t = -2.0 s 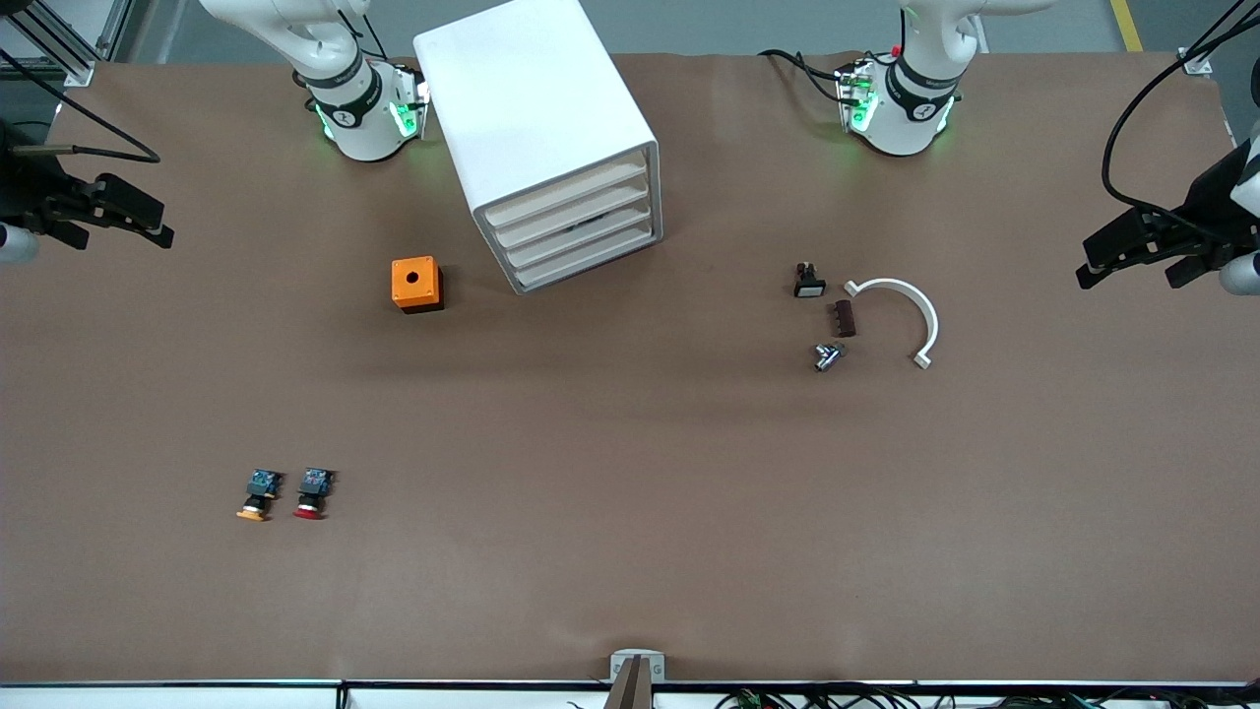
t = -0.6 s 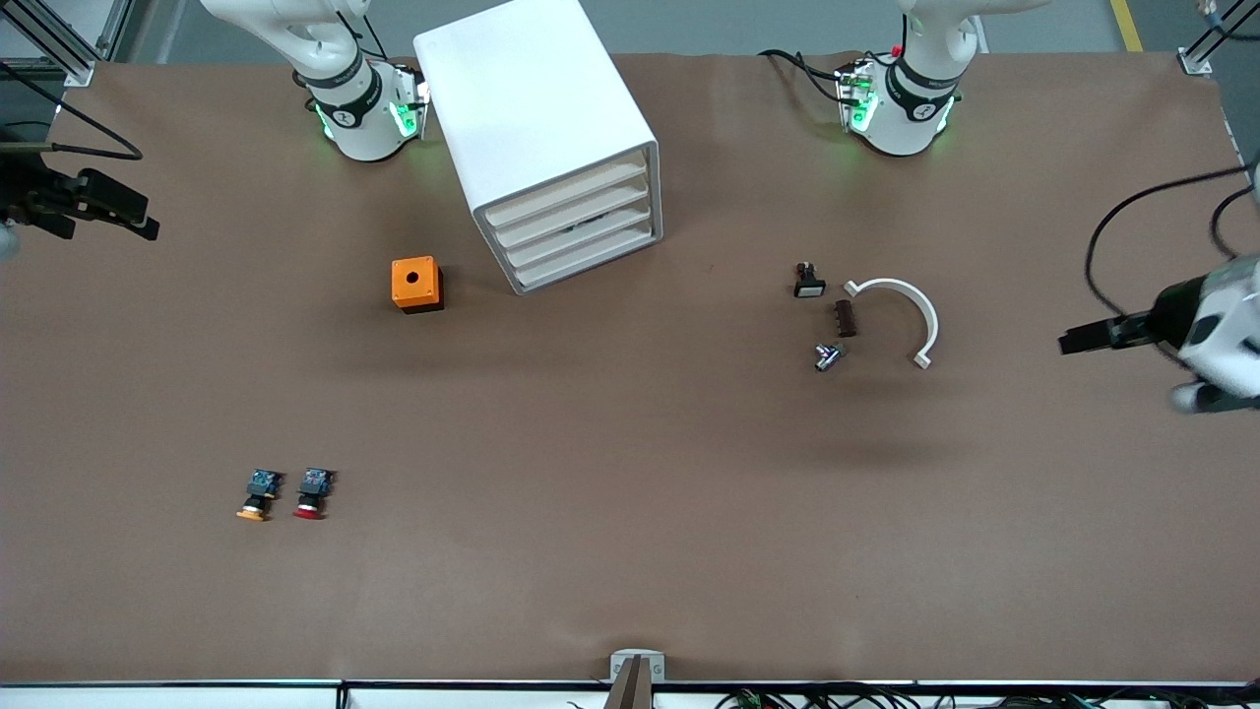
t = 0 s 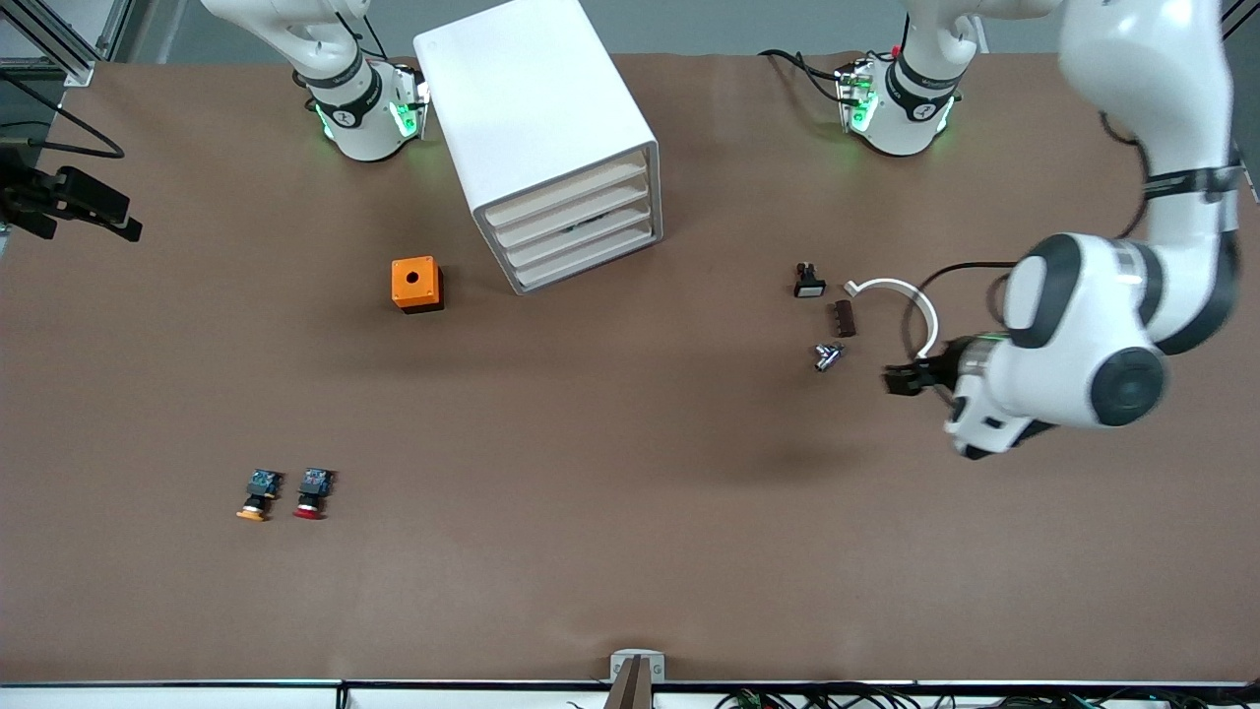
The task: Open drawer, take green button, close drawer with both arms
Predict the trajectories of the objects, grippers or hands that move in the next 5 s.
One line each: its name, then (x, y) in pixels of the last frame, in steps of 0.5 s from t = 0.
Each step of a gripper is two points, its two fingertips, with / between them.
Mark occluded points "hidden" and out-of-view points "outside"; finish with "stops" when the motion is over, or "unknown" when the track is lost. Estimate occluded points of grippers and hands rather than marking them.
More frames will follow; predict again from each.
white drawer: (563, 219) (563, 219) (563, 219) (563, 219) (563, 219) (563, 219) (563, 219) (571, 231) (579, 246) (588, 261) (592, 270)
robot's left gripper: (894, 372)/(950, 349) (743, 371)/(772, 320) (666, 347)/(676, 294) (648, 306)/(647, 267) (630, 251)/(630, 230) (622, 227)/(622, 211) (615, 201)/(615, 192) (618, 201)/(617, 198) (634, 238)/(634, 234) (649, 277)/(648, 272) (653, 302)/(652, 286)
robot's right gripper: (59, 233)/(138, 235) (86, 287)/(162, 289) (125, 328)/(194, 331) (167, 318)/(230, 339) (243, 308)/(300, 341) (272, 301)/(324, 340) (314, 293)/(365, 333) (398, 290)/(443, 333) (485, 277)/(525, 321) (562, 265)/(598, 308) (596, 257)/(628, 298)

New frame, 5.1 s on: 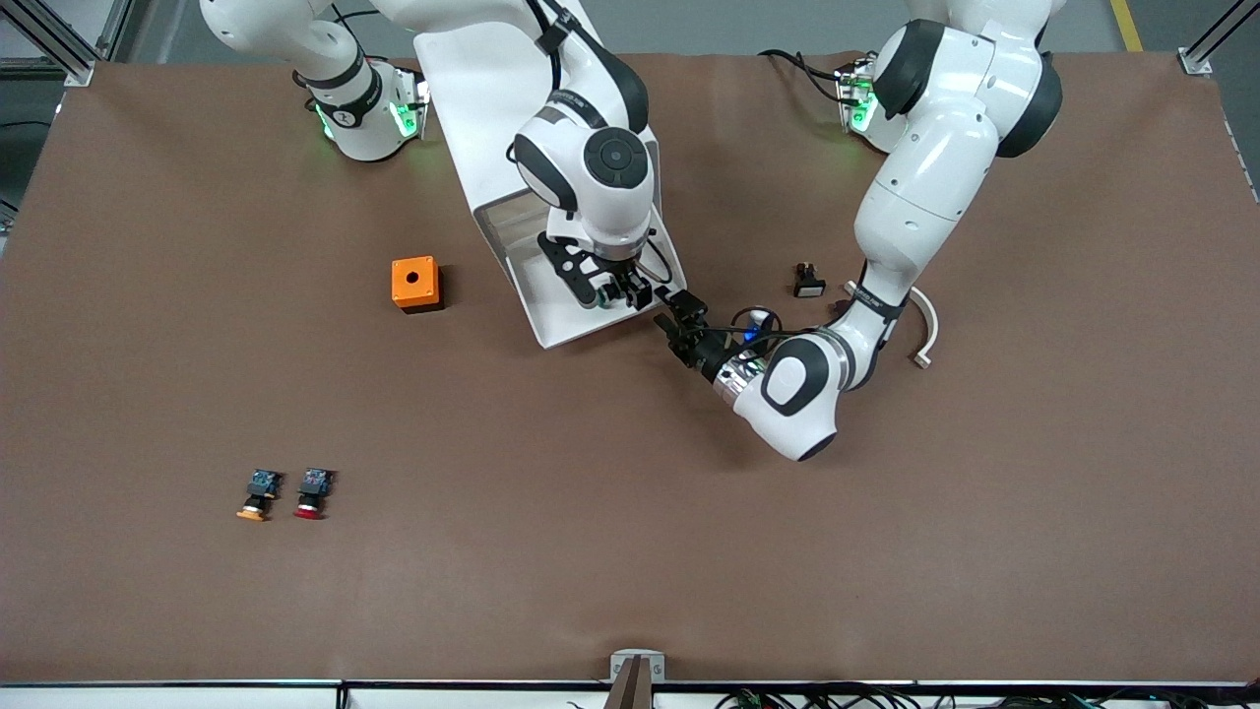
white drawer: (593, 272) (593, 272) (593, 272) (593, 272) (593, 272) (593, 272) (593, 272) (593, 272) (591, 268) (577, 243) (563, 219)
green button: (616, 289) (615, 290) (570, 318) (524, 346) (474, 378) (387, 447) (380, 466) (372, 486) (362, 496) stops
robot's left gripper: (655, 312)/(655, 289) (681, 369)/(699, 324) (689, 403)/(716, 357) (686, 436)/(718, 395) (669, 444)/(708, 410) (641, 423)/(686, 395) (628, 407)/(674, 382) (613, 384)/(659, 360) (592, 350)/(639, 329) (570, 307)/(617, 288) (560, 279)/(605, 258)
robot's right gripper: (599, 258)/(631, 299) (601, 264)/(631, 303) (610, 274)/(627, 295) (594, 291)/(611, 309) (469, 365)/(492, 379) (381, 437)/(405, 444) (371, 465)/(395, 469) (374, 481)/(397, 484) (352, 490)/(377, 492) (349, 491)/(375, 493) (322, 491)/(377, 492)

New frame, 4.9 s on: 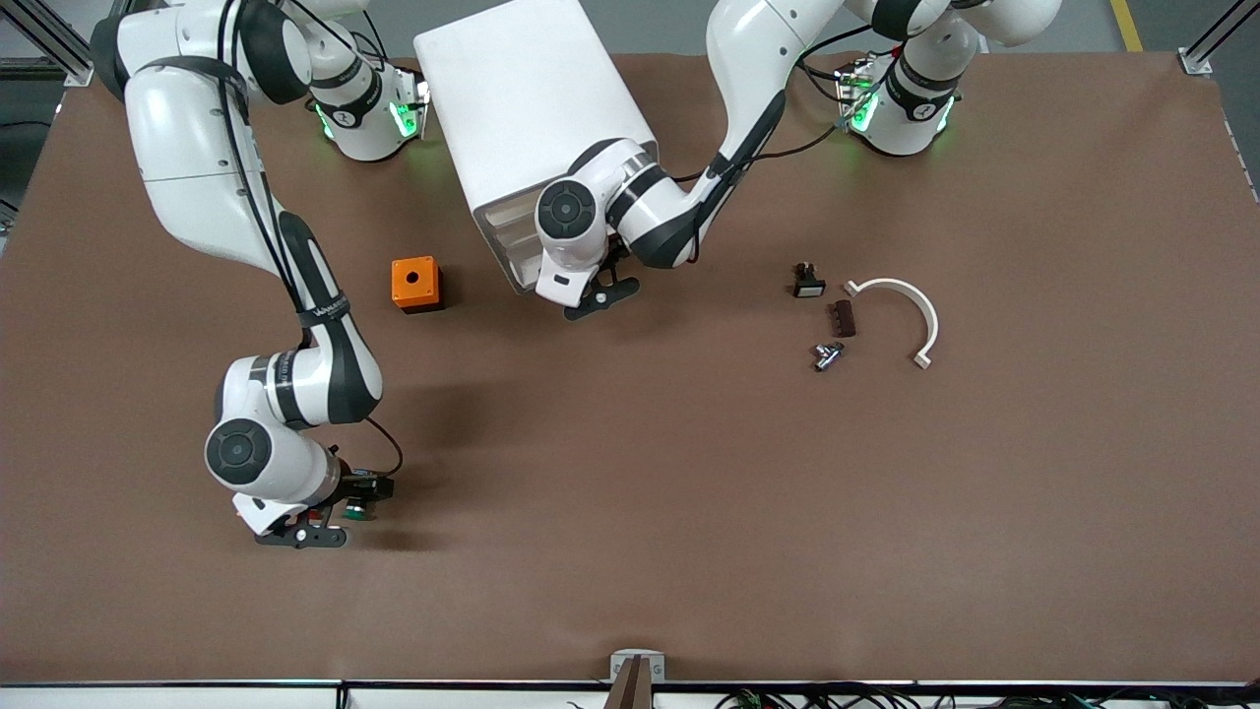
robot's left gripper: (563, 283)/(608, 263) (553, 269)/(595, 244) (554, 275)/(596, 248) (597, 332)/(643, 300) (763, 336)/(824, 310) (950, 338)/(1019, 326) (1019, 340)/(1089, 331) (1066, 334)/(1137, 328) (1072, 313)/(1141, 310) (1084, 266)/(1164, 267) (1093, 272)/(1176, 269)
robot's right gripper: (329, 492)/(381, 494) (285, 481)/(345, 483) (175, 415)/(246, 422) (99, 364)/(176, 369) (98, 341)/(173, 346) (82, 344)/(159, 349) (51, 293)/(133, 299) (43, 273)/(126, 280) (52, 254)/(133, 260) (65, 240)/(144, 244) (60, 243)/(137, 247)

